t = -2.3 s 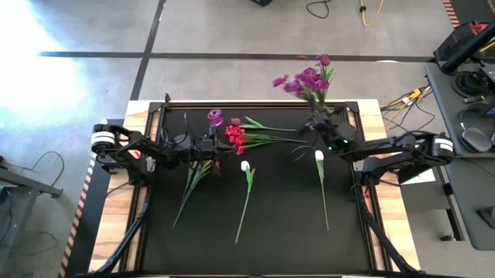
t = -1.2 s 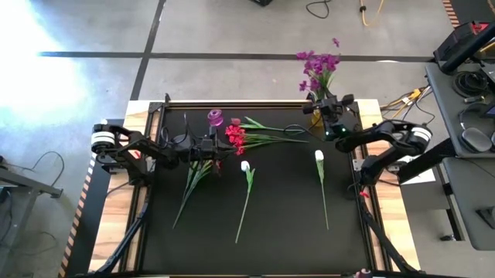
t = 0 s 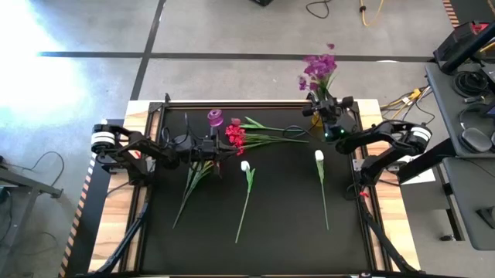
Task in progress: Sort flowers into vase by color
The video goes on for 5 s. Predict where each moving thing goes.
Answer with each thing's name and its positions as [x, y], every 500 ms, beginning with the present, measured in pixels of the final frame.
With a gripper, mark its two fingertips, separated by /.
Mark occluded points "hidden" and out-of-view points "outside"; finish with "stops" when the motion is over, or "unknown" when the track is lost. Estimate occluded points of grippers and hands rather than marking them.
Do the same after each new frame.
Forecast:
purple flower bunch: [319, 79] [321, 79] [323, 79] [323, 80] [322, 80] [321, 87] [321, 95] stops
left gripper: [237, 148]/[237, 151] [237, 149]/[237, 152] [237, 149]/[237, 152] [237, 149]/[237, 152] [238, 150]/[238, 153] [239, 150]/[239, 153] [239, 151]/[239, 154] [240, 151]/[240, 154] [241, 151]/[241, 154] [237, 146]/[237, 149] [232, 138]/[232, 141]
right gripper: [319, 93]/[323, 93] [322, 91]/[325, 89] [325, 88]/[328, 86] [324, 87]/[327, 86] [318, 91]/[328, 89] [315, 98]/[331, 96] [315, 105]/[331, 104] [314, 114]/[328, 110] [306, 129]/[316, 121] [286, 138]/[291, 126] [261, 142]/[264, 128]

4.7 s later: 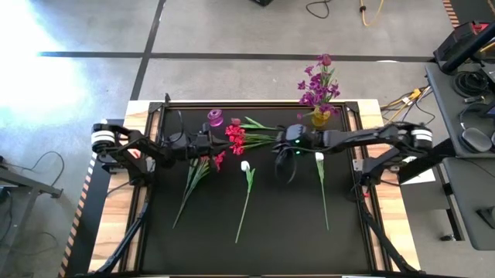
dark pink tulip: [261, 126] [261, 126] [261, 126] [261, 126] [261, 124] [257, 114] [256, 98] [302, 77] [328, 67] [338, 62] [343, 66]
right gripper: [275, 140]/[278, 127] [251, 143]/[254, 129] [247, 133]/[250, 120] [250, 131]/[253, 120] [252, 126]/[253, 122] [251, 115]/[252, 111] [251, 97]/[252, 94] [299, 73]/[302, 72] [328, 63]/[331, 62] [338, 59]/[341, 58] [343, 63]/[346, 63]

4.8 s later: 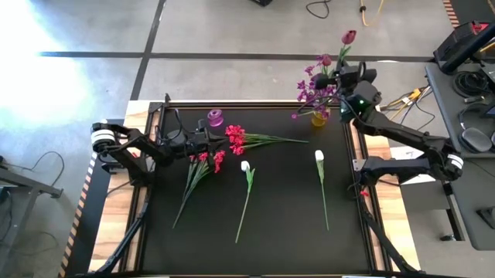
dark pink tulip: [339, 66] [350, 66] [345, 75] [348, 76] [344, 81] [341, 83] [331, 89] [326, 97] stops
right gripper: [339, 63]/[342, 63] [349, 64]/[352, 65] [344, 73]/[347, 74] [347, 73]/[350, 74] [344, 79]/[347, 80] [341, 82]/[344, 83] [329, 87]/[336, 88] [323, 90]/[339, 90] [324, 92]/[339, 87] [325, 94]/[340, 84] [315, 109]/[329, 99]

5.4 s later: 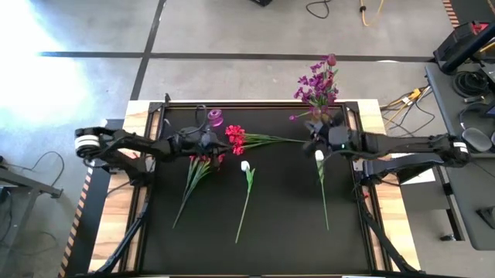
red flower bunch: [196, 178] [196, 178] [196, 178] [196, 178] [196, 178] [198, 178] [203, 163] [210, 137] [215, 93] [214, 76] [219, 74]
left gripper: [233, 146]/[233, 149] [217, 154]/[213, 163] [205, 178]/[195, 179] [202, 183]/[187, 182] [199, 186]/[183, 184] [194, 185]/[189, 184] [200, 171]/[196, 171] [208, 149]/[205, 150] [216, 110]/[213, 112] [214, 90]/[211, 92] [216, 86]/[213, 89]
right gripper: [305, 124]/[318, 115] [298, 134]/[318, 128] [297, 136]/[318, 130] stops

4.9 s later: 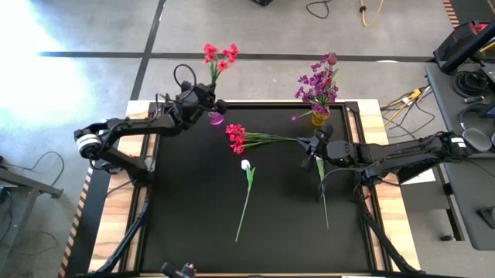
red flower bunch: [217, 73] [224, 80] [220, 83] [227, 84] stops
white tulip: [322, 184] [322, 184] [322, 184] [322, 184] [322, 184] [322, 184] [321, 184] [321, 184] [314, 175] [303, 169] [295, 169]
left gripper: [215, 85]/[212, 87] [220, 92]/[217, 94] [216, 96]/[213, 98] [212, 95]/[218, 103] [203, 100]/[215, 110] [203, 110]/[213, 119] [208, 115]/[216, 123] [211, 117]/[219, 126] [215, 122]/[221, 131] [226, 129]/[229, 139] [237, 133]/[236, 143]
right gripper: [296, 138]/[317, 131] [297, 139]/[317, 131] [297, 139]/[317, 131] [297, 138]/[317, 131] [298, 143]/[315, 135] [305, 160]/[319, 153] [311, 170]/[323, 166] [314, 173]/[323, 171] [310, 167]/[314, 166] [296, 161]/[304, 156] [285, 161]/[297, 152]

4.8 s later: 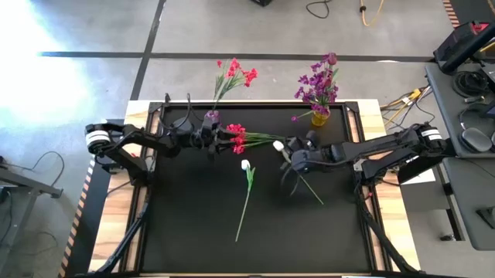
white tulip: [295, 169] [295, 169] [294, 169] [281, 162] [260, 142] [256, 136] [256, 137] [255, 126] [236, 113] [215, 99] [205, 91]
left gripper: [237, 134]/[236, 144] [237, 133]/[236, 143] [237, 133]/[237, 142] [237, 132]/[236, 141] [231, 130]/[231, 140] [247, 128]/[245, 139] [255, 133]/[253, 138] [255, 126]/[254, 130] [237, 113]/[236, 116] [216, 98]/[215, 101] [206, 90]/[205, 93]
right gripper: [285, 160]/[298, 151] [285, 164]/[296, 156] [287, 164]/[291, 161] [275, 157]/[277, 155] [256, 137]/[258, 134] [253, 133]/[255, 130] [253, 133]/[254, 130] [254, 136]/[258, 122] [256, 135]/[261, 121] [259, 134]/[264, 120] [260, 134]/[265, 120]

